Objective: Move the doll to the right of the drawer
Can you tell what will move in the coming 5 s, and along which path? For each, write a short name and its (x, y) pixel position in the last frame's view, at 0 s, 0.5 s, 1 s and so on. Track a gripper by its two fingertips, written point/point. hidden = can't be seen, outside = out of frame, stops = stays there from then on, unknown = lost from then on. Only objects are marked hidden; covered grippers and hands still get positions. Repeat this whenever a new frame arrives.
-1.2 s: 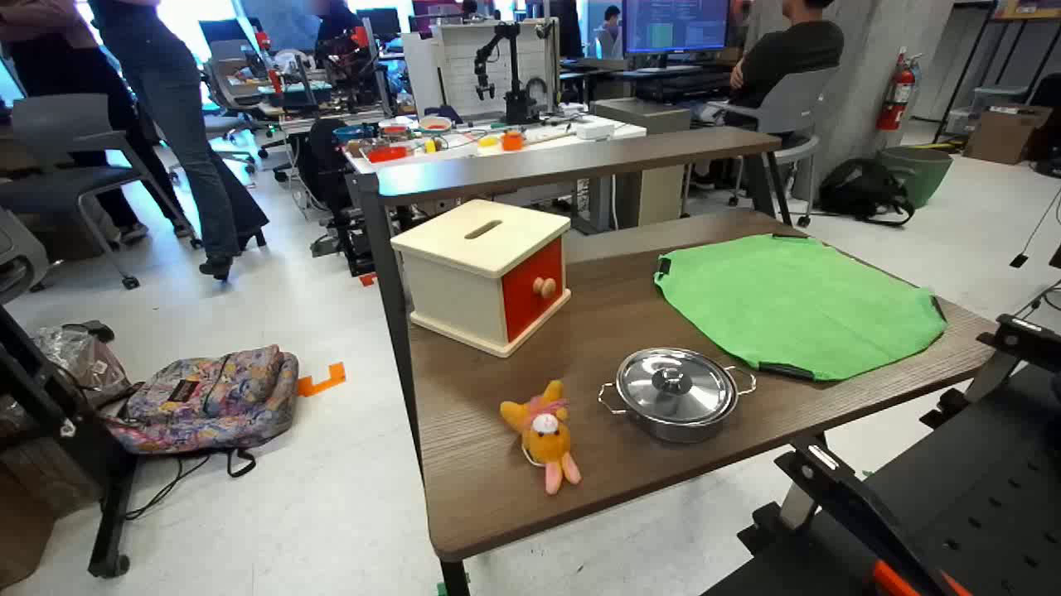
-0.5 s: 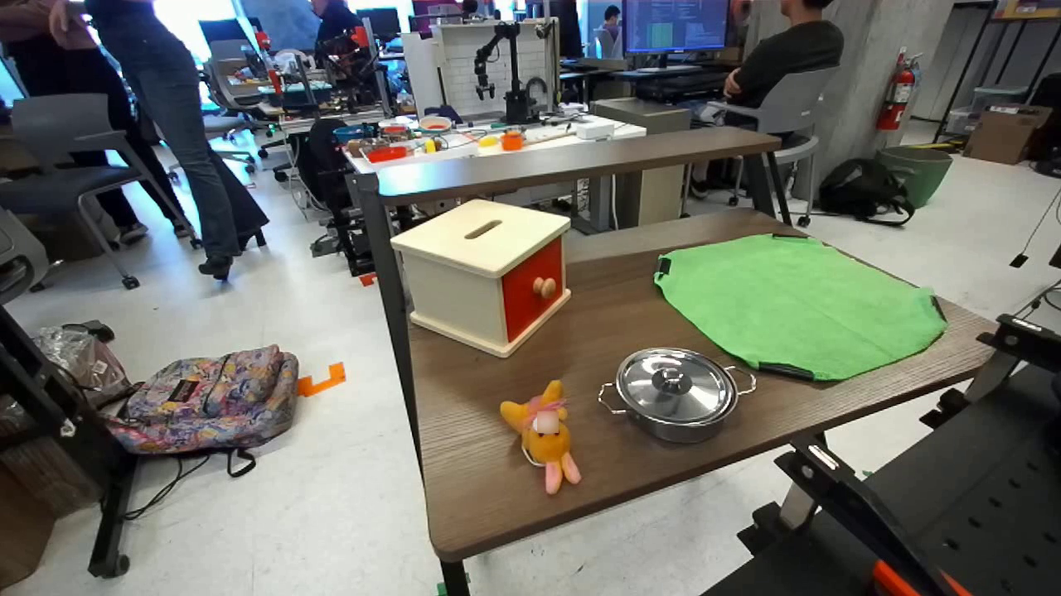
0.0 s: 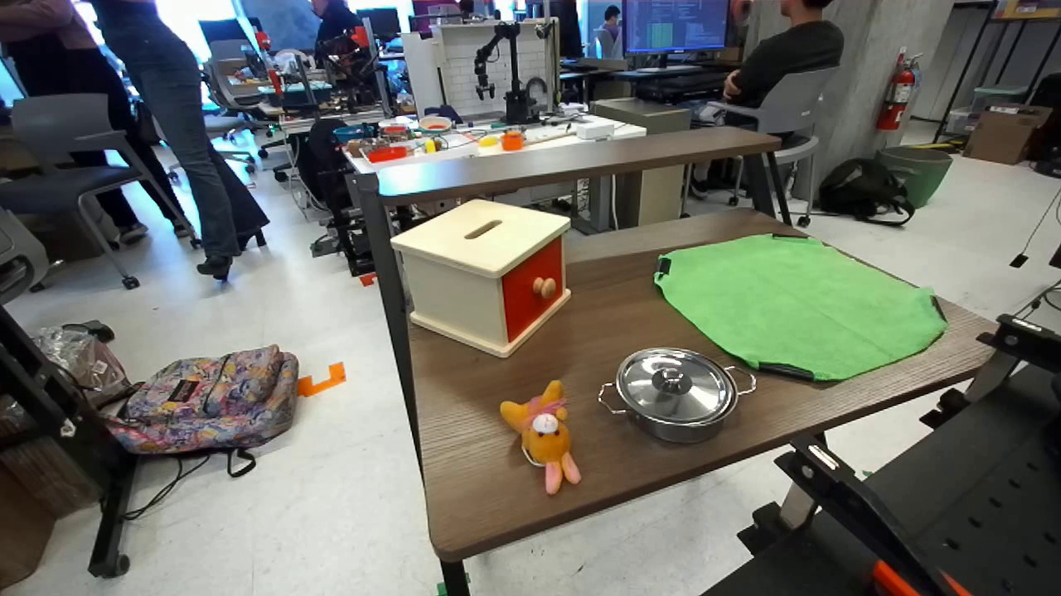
orange plush doll: (542, 434) (542, 434) (542, 434) (542, 434) (540, 435) (531, 438) (526, 418) (527, 337) (574, 225) (662, 168) (691, 181)
gripper: outside (826, 112)/(643, 118) (685, 272)/(545, 291) (607, 364)/(489, 388) (575, 408)/(470, 434) (555, 433)/(493, 449) (540, 424)/(522, 428) (520, 340)/(505, 342) (583, 224)/(567, 224) (675, 175)/(661, 174) (708, 186)/(696, 184)

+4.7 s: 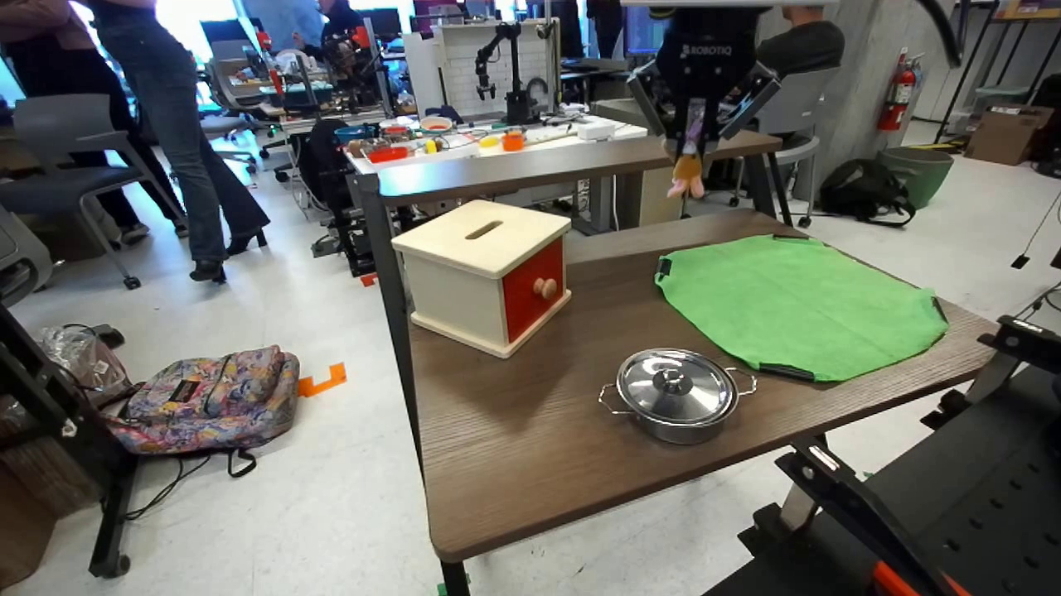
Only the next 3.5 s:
orange plush doll: (688, 159) (693, 192) (655, 212) (630, 228) (627, 240) (625, 252) stops
gripper: (695, 172)/(681, 171) (702, 199)/(690, 198) (660, 217)/(650, 215) (636, 236)/(627, 234) (630, 253)/(618, 250) (640, 255)/(597, 244) (634, 237)/(578, 222) (619, 164)/(555, 146)

